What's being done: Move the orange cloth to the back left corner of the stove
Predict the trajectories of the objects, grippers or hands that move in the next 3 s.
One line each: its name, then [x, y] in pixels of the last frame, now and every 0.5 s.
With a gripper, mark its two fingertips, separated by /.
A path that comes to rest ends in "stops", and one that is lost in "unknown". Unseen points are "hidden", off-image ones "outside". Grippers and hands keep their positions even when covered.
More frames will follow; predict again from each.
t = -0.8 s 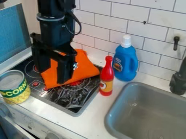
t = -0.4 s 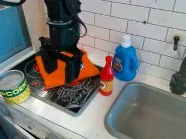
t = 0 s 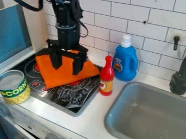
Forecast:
orange cloth: [66, 68] [66, 68] [65, 68] [58, 60] [53, 56] [51, 56] [49, 56]
black robot gripper: [57, 69]/[75, 75] [59, 74]/[78, 76] [51, 78]/[69, 79] [46, 69]/[64, 70] [40, 60]/[58, 61] [34, 53]/[52, 53] [28, 45]/[46, 45]

